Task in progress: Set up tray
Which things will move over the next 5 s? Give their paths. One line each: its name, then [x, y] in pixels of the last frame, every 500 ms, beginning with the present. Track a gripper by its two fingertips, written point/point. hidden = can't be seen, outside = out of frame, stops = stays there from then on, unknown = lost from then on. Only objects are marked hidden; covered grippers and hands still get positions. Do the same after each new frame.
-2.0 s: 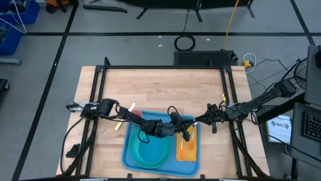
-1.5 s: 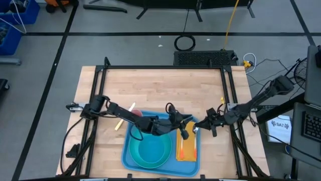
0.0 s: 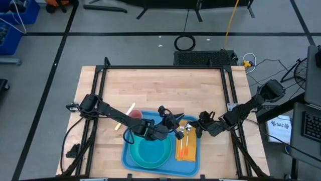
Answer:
robot's left gripper: [184, 113]/[184, 114] [184, 112]/[184, 113] [184, 112]/[184, 113] [184, 112]/[184, 113] [183, 112]/[184, 113] [161, 107]/[162, 108] [137, 108]/[138, 108] [119, 118]/[120, 118] [115, 124]/[116, 125] [113, 122]/[119, 124] [114, 123]/[120, 125]
robot's right gripper: [190, 122]/[190, 122] [189, 123]/[189, 123] [188, 125]/[189, 124] [188, 126]/[189, 123] [188, 124]/[189, 121] [190, 122]/[190, 118] [205, 103]/[206, 100] stops

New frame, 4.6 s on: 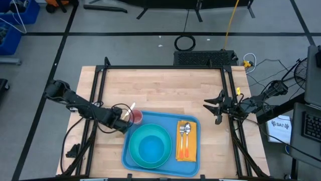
cream-handled knife: [125, 116] [126, 116] [123, 115] [120, 108] [129, 98] [148, 86] [168, 94] [174, 94] [174, 95] [177, 98] [189, 116]
robot's left gripper: [114, 122]/[120, 124] [115, 123]/[120, 125] [116, 124]/[118, 125] [115, 116]/[117, 117] [122, 107]/[124, 108] [142, 92]/[144, 94] [164, 97]/[165, 99] [169, 96]/[171, 99] [169, 97]/[171, 100] [170, 98]/[171, 99] [165, 94]/[167, 96]
robot's right gripper: [204, 104]/[205, 100] [204, 104]/[205, 100] [204, 104]/[205, 100] [204, 104]/[205, 100] [203, 104]/[204, 100] [200, 98]/[201, 95] [191, 96]/[192, 92] [182, 93]/[182, 89] [178, 91]/[179, 87] [179, 86]/[179, 86] [184, 107]/[184, 107]

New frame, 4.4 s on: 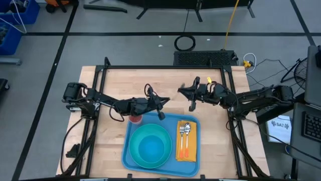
cream-handled knife: [175, 95] [186, 112] [198, 130] [194, 139] [192, 141] [194, 141] [193, 141] [193, 143] [194, 145] stops
robot's left gripper: [170, 98]/[170, 99] [166, 94]/[168, 97] [163, 92]/[165, 94] stops
robot's right gripper: [179, 87]/[179, 87] [181, 101]/[181, 101] [194, 122]/[194, 122] [193, 132]/[193, 132] [191, 135]/[191, 135] [193, 134]/[193, 134] [191, 135]/[192, 134] [191, 137]/[193, 136] [193, 140]/[195, 140] stops

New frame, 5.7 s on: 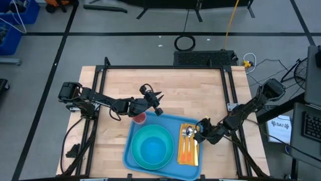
robot's left gripper: [162, 92]/[164, 95] [162, 92]/[164, 95] [153, 91]/[155, 94] [129, 94]/[129, 97] [129, 108]/[128, 111] [129, 112]/[128, 115] stops
robot's right gripper: [193, 138]/[196, 137] [195, 138]/[198, 137] [200, 120]/[201, 117] [213, 97]/[215, 92] [211, 107]/[212, 101] [209, 114]/[208, 106] [205, 111]/[205, 103] [204, 106]/[205, 97] [201, 104]/[201, 97] [201, 100]/[202, 93] [201, 100]/[202, 93]

